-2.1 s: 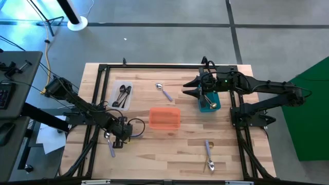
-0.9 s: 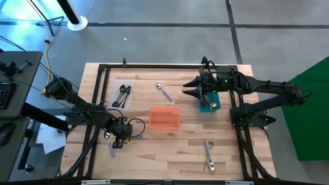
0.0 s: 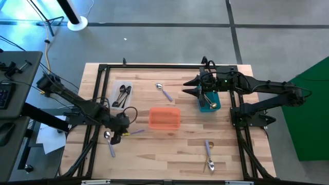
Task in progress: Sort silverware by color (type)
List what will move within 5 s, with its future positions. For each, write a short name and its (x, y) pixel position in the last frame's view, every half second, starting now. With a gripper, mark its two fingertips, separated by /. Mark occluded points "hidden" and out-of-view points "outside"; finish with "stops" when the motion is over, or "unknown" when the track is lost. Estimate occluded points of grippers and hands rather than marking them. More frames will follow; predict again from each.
silver spoon with lavender handle: (131, 134) (130, 134) (137, 107) (141, 86) (147, 82) (150, 84) (150, 85) (150, 86) (150, 86) (157, 92) (166, 101)
robot's left gripper: (128, 135)/(128, 135) (127, 135)/(127, 135) (136, 109)/(136, 109) (140, 82)/(140, 82) (149, 86)/(149, 86) (151, 86)/(151, 86) (151, 88)/(151, 88) (151, 88)/(151, 88) (151, 88)/(151, 88) (153, 90)/(153, 90) (165, 104)/(165, 104)
robot's right gripper: (183, 90)/(183, 85) (183, 91)/(183, 86) (183, 90)/(183, 86) (181, 86)/(181, 81) (168, 87)/(169, 83) (167, 86)/(167, 81) (167, 86)/(167, 81) (167, 86)/(167, 81) (167, 86)/(167, 81) (171, 82)/(171, 77) (180, 79)/(181, 74)

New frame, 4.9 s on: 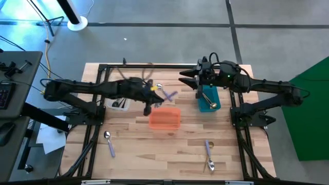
silver spoon with lavender handle: (166, 99) (167, 110) (164, 118) stops
robot's left gripper: (164, 101)/(164, 101) (165, 111)/(165, 111) (161, 118)/(161, 118) (160, 120)/(160, 120) (161, 119)/(161, 119) (161, 118)/(161, 120) (161, 117)/(161, 121) (162, 109)/(162, 114) (153, 86)/(153, 91) (138, 75)/(138, 80) (142, 80)/(142, 85)

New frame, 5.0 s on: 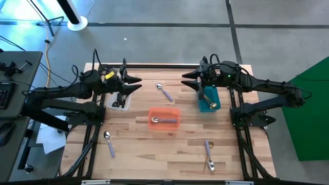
robot's right gripper: (182, 81)/(182, 76) (182, 83)/(182, 78) (181, 83)/(181, 78) (181, 84)/(181, 78) (181, 83)/(181, 78) (181, 83)/(181, 78) (181, 83)/(181, 78) (181, 83)/(181, 78) (181, 84)/(181, 78) (181, 88)/(181, 85) (194, 122)/(197, 119)

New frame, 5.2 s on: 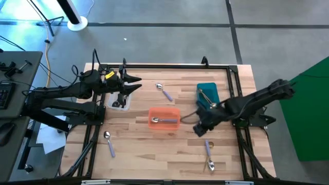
silver spoon with lavender handle: (210, 155) (210, 155) (210, 155) (210, 155) (211, 154) (212, 152) (212, 151) (212, 150) (211, 148) (204, 142) (182, 116)
gold spoon: (208, 157) (208, 157) (208, 157) (208, 157) (208, 157) (208, 157) (207, 153) (205, 150) stops
robot's right gripper: (196, 132)/(200, 130) (209, 154)/(213, 151) (212, 161)/(216, 159) (210, 157)/(214, 156) (211, 156)/(215, 155) (212, 154)/(216, 153) (214, 153)/(215, 153) (214, 153)/(214, 153) (214, 151)/(214, 151) (206, 147)/(206, 147) (181, 119)/(181, 119)

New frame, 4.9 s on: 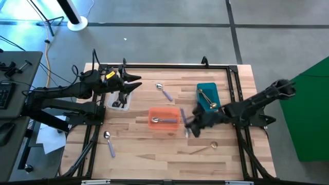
silver spoon with lavender handle: (185, 123) (175, 98) (173, 90) (173, 90) (172, 92) (165, 98) (161, 108) (164, 115) (166, 117) stops
robot's right gripper: (186, 127)/(186, 127) (174, 99)/(174, 99) (173, 93)/(173, 93) (173, 93)/(173, 93) (173, 93)/(173, 93) (165, 100)/(165, 100) (162, 111)/(162, 111) (168, 118)/(168, 118) stops

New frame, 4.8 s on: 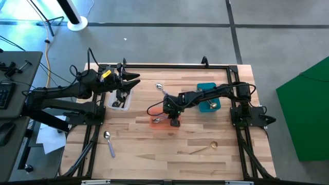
robot's right gripper: (169, 118)/(169, 118) (169, 120)/(169, 117) (169, 121)/(169, 116) (170, 109)/(170, 103) (176, 92)/(177, 85) (176, 90)/(177, 82) (175, 88)/(176, 80) stops

